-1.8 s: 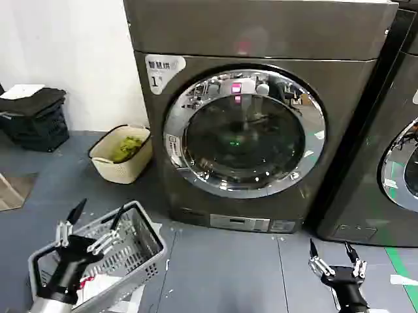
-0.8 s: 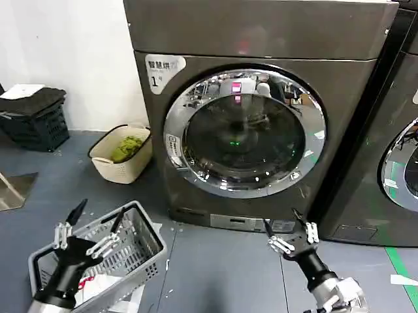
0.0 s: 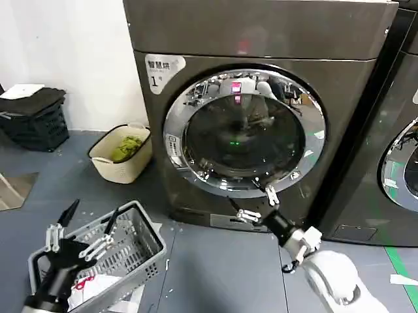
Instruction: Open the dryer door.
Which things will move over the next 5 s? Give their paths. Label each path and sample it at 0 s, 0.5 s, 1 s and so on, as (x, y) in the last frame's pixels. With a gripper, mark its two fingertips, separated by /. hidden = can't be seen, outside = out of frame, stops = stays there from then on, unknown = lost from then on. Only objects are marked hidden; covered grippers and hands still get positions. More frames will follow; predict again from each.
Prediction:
round chrome-rimmed glass dryer door: (245, 133) (245, 133) (245, 133) (245, 133) (245, 133) (245, 133) (245, 133) (243, 135) (241, 137) (242, 144) (246, 156)
left gripper: (79, 199)/(118, 207) (76, 199)/(115, 208) (77, 199)/(116, 208) (75, 200)/(115, 208) (72, 199)/(112, 209) (69, 199)/(110, 209) (68, 199)/(109, 209) (66, 199)/(107, 209) (64, 199)/(105, 209) (67, 201)/(106, 210) (82, 199)/(117, 212)
right gripper: (228, 197)/(252, 179) (214, 185)/(236, 167) (201, 180)/(222, 161) (189, 175)/(209, 155) (179, 170)/(198, 150) (171, 165)/(190, 147) (166, 163)/(185, 146) (161, 169)/(180, 149) (157, 174)/(176, 152) (166, 196)/(180, 167) (186, 226)/(186, 189)

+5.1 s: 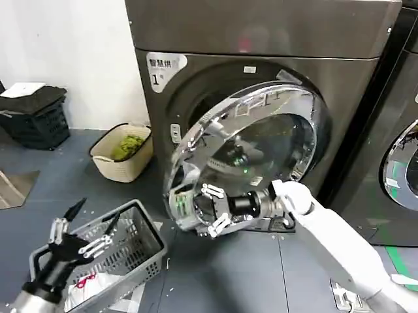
round chrome-rimmed glass dryer door: (247, 158) (257, 174) (265, 185) (271, 190) (276, 194) (277, 195) (304, 207) (347, 216) (376, 215) (389, 208) (391, 204)
left gripper: (86, 198)/(120, 213) (106, 180)/(136, 198) (134, 170)/(158, 191) (170, 172)/(189, 198) (204, 175)/(218, 205) (239, 179)/(250, 218) (270, 183)/(282, 221) (300, 191)/(308, 228) (334, 201)/(342, 239) (354, 196)/(363, 233) (355, 194)/(366, 229)
right gripper: (190, 233)/(187, 194) (215, 258)/(209, 212) (250, 273)/(249, 226) (302, 271)/(319, 231) (394, 272)/(417, 241) outside outside outside outside outside outside

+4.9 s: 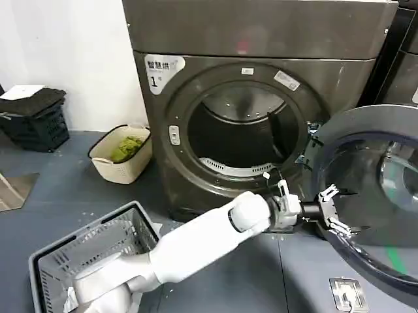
left gripper: (359, 193)/(370, 228) (341, 197)/(352, 234) (310, 205)/(321, 242) (246, 197)/(256, 234) (181, 194)/(181, 225) (142, 203)/(128, 225) (115, 216)/(98, 223) (99, 215)/(84, 220) (97, 215)/(83, 220) (91, 220)/(77, 224) (88, 225)/(73, 228)

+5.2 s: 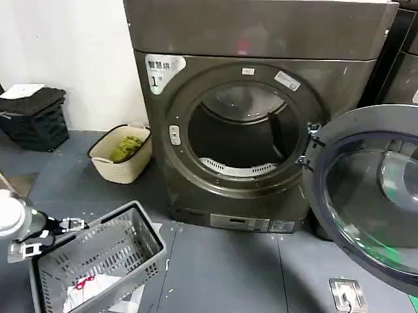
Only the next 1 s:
left gripper: (89, 227)/(75, 230) (91, 237)/(76, 238) (93, 239)/(78, 240)

